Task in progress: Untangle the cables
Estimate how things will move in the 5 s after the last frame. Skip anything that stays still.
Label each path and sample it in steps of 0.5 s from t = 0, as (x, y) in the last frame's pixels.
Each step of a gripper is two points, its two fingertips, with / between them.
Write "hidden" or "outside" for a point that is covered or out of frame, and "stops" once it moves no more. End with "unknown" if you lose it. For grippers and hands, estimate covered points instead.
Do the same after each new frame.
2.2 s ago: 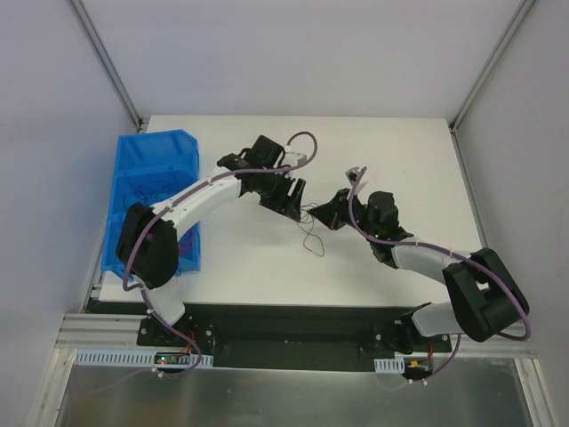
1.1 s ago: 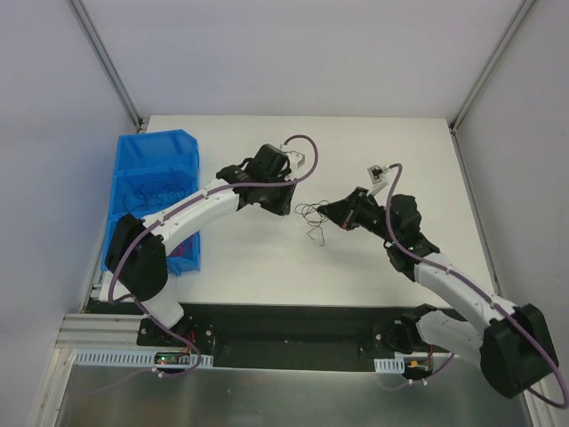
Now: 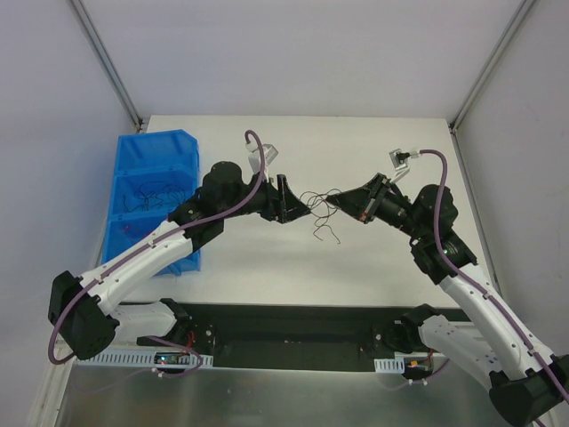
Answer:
thin dark cable: (321, 211) (319, 212) (312, 215) (313, 205) (303, 223) (273, 262) (271, 260) (273, 259) (280, 257) (290, 254) (292, 245)
robot's left gripper: (297, 204)/(310, 209) (301, 201)/(314, 205) (292, 200)/(311, 202) (271, 213)/(293, 213) (261, 215)/(275, 214) (252, 224)/(258, 225) (249, 235)/(261, 236) (256, 244)/(258, 244) (269, 233)/(270, 233) (276, 232)/(276, 232) (271, 228)/(271, 228)
robot's right gripper: (327, 197)/(327, 197) (326, 197)/(326, 197) (327, 197)/(327, 197) (353, 185)/(353, 185) (379, 180)/(379, 180) (357, 190)/(370, 186) (296, 230)/(307, 226) (296, 235)/(307, 232) (286, 243)/(296, 240) (281, 233)/(294, 230) (286, 220)/(302, 218)

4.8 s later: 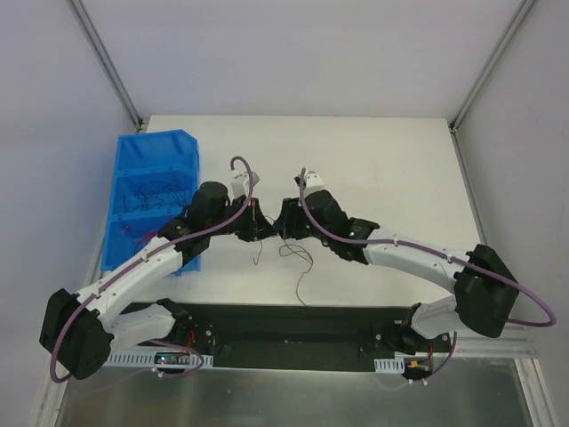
thin dark cable: (290, 254) (296, 227) (263, 244) (267, 251) (275, 259) (280, 262) (282, 249) (279, 226) (241, 185) (217, 155) (189, 140)
robot's left gripper: (277, 231)/(277, 231) (249, 216)/(249, 216) (235, 215)/(235, 215) (268, 230)/(269, 230) (274, 239)/(299, 249) (269, 247)/(288, 261) (275, 242)/(275, 242) (270, 218)/(271, 218) (234, 182)/(234, 182) (210, 152)/(210, 152) (178, 117)/(178, 117)
robot's right gripper: (275, 224)/(289, 221) (312, 204)/(332, 205) (339, 200)/(360, 201) (319, 216)/(337, 217) (322, 214)/(340, 214) (328, 219)/(345, 220) (332, 217)/(349, 219) (333, 216)/(350, 218) (339, 211)/(358, 214) (345, 182)/(369, 182) (365, 181)/(391, 179)

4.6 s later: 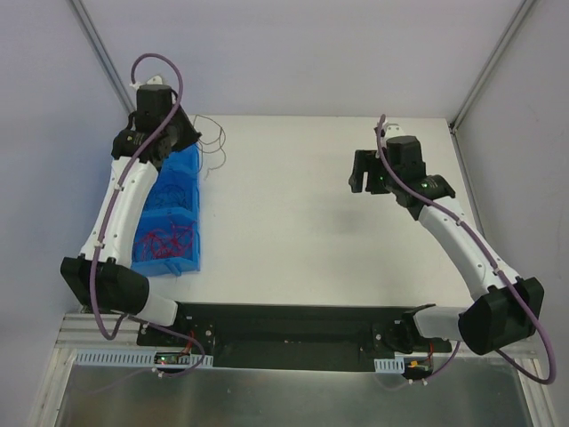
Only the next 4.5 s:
thin dark cable: (210, 145) (182, 138) (154, 130) (142, 136) (136, 141) (145, 144) (158, 144) (154, 155) (162, 159) hidden
robot's left gripper: (197, 135)/(197, 135) (169, 114)/(170, 114) (135, 119)/(135, 119) (122, 129)/(122, 129) (107, 128)/(107, 128) (134, 123)/(134, 122) (147, 135)/(147, 134) (140, 147)/(140, 146) (142, 159)/(153, 141) (229, 174)/(254, 168)
robot's right gripper: (352, 181)/(377, 180) (369, 179)/(395, 178) (372, 171)/(398, 171) (371, 171)/(397, 171) (371, 171)/(397, 171) (372, 177)/(398, 177) (374, 182)/(400, 181) (370, 186)/(397, 184) (365, 190)/(393, 187) (366, 195)/(395, 194)

